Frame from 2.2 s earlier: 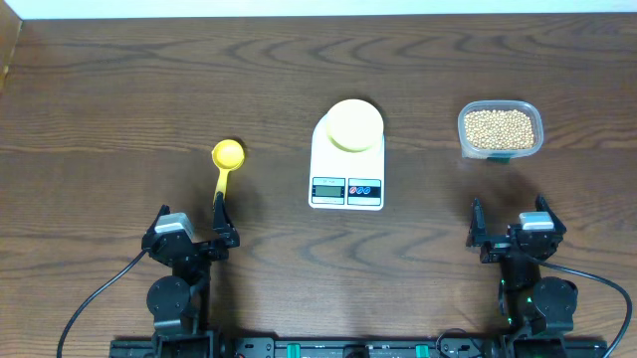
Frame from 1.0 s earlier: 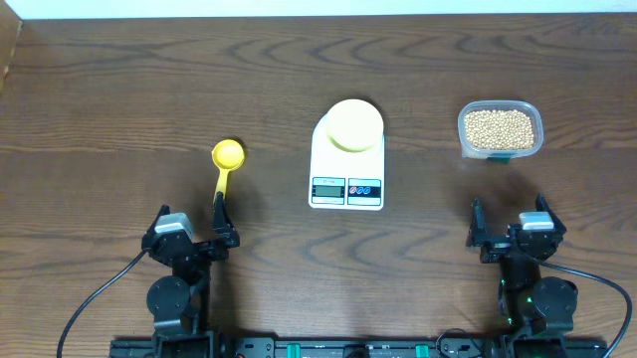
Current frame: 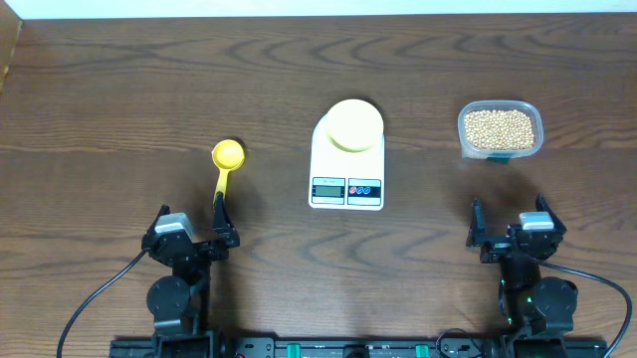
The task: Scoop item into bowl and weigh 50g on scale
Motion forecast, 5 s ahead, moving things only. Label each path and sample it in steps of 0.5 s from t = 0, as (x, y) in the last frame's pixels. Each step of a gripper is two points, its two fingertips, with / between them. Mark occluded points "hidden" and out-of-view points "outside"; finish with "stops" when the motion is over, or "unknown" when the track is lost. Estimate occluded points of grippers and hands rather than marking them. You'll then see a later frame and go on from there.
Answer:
robot's left gripper: (170, 206)/(220, 198) (170, 206)/(220, 198) (170, 206)/(220, 198) (170, 206)/(220, 198) (170, 206)/(220, 198) (170, 206)/(220, 198) (170, 206)/(220, 198) (170, 206)/(220, 198) (170, 206)/(220, 198) (169, 205)/(220, 198) (154, 192)/(209, 185)

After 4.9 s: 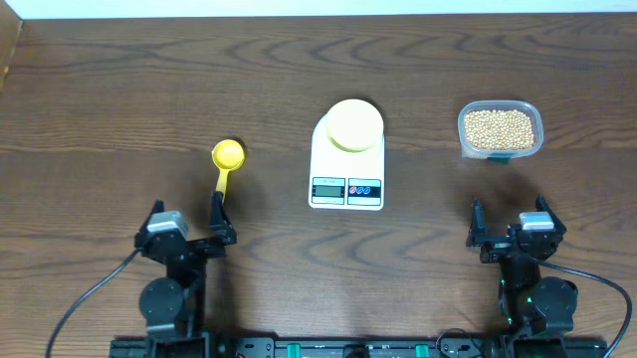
yellow measuring scoop: (226, 170) (226, 170) (226, 170) (226, 170) (226, 170) (226, 170) (226, 170) (226, 169) (225, 167) (225, 165) (221, 139)
robot's left gripper: (162, 199)/(214, 192) (142, 142)/(198, 131) (134, 108)/(182, 85) (159, 103)/(200, 82) (188, 132)/(228, 124) (198, 150)/(232, 150) (195, 146)/(226, 148) (200, 145)/(225, 147) (217, 157)/(228, 158) (225, 156)/(227, 156) (220, 137)/(221, 137)

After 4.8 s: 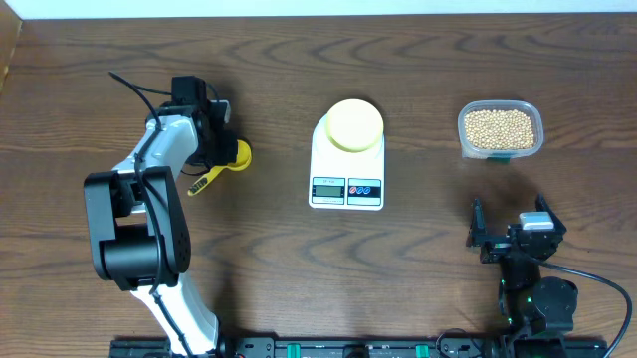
yellow measuring scoop: (226, 164) (214, 102) (220, 99) (239, 92) (257, 85) (273, 78) (282, 73) (290, 68) (292, 66) (295, 64) (297, 64)
robot's left gripper: (225, 155)/(226, 155) (205, 101)/(206, 100) (213, 103)/(213, 101) (217, 93)/(216, 91) (242, 90)/(241, 88) (272, 92)/(271, 91) (281, 87)/(281, 85) (290, 74)/(289, 72) (295, 72)/(294, 70) stops
robot's right gripper: (477, 200)/(535, 197) (476, 198)/(534, 194) (460, 198)/(515, 185) (433, 138)/(478, 114) (387, 61)/(415, 44) (341, 74)/(355, 71) (309, 88)/(323, 87) (306, 87)/(316, 86) (304, 80)/(313, 79) (304, 80)/(309, 80) (306, 79)/(306, 79)

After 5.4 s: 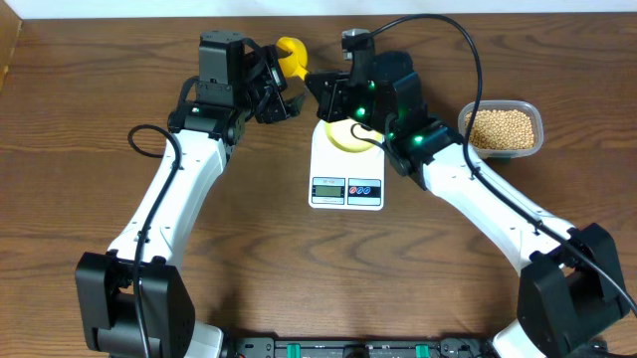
yellow measuring scoop: (300, 65) (359, 58) (412, 53) (450, 58) (471, 63) stops
robot's left gripper: (301, 92)/(288, 54) (283, 95)/(278, 59) (251, 80)/(274, 59) (263, 98)/(286, 99) (310, 151)/(328, 158) (330, 179)/(333, 181) (350, 187)/(352, 188) stops
robot's right gripper: (309, 79)/(309, 79) (368, 66)/(368, 66) (413, 55)/(413, 55) (469, 72)/(469, 72) (478, 72)/(478, 72) stops

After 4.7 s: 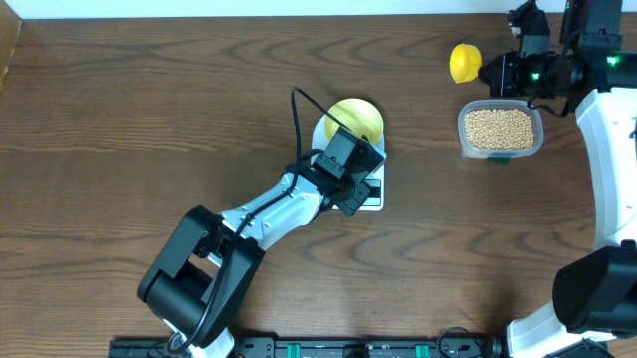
robot's left gripper: (356, 186)/(357, 187) (354, 189)/(355, 190) (352, 185)/(353, 186) (353, 187)/(354, 188) (356, 190)/(357, 191) (357, 188)/(358, 189) (350, 168)/(354, 173) (310, 155)/(347, 189) (296, 158)/(329, 194) (268, 151)/(293, 189) (263, 147)/(287, 186)

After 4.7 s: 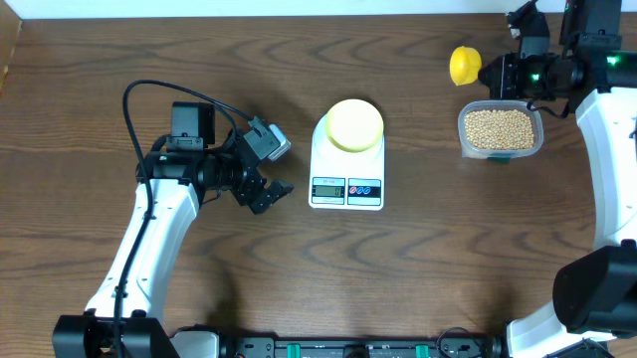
yellow measuring scoop: (474, 68) (474, 68) (474, 68) (474, 68) (474, 68) (474, 68) (474, 68) (474, 68) (474, 68) (489, 77) (501, 92)
robot's right gripper: (481, 75)/(481, 75) (481, 75)/(481, 75) (481, 75)/(481, 75) (481, 75)/(481, 75) (481, 75)/(481, 75) (481, 75)/(481, 75) (481, 75)/(481, 75) (481, 75)/(481, 75) (481, 75)/(481, 75) (498, 86)/(498, 86) (535, 107)/(535, 107)

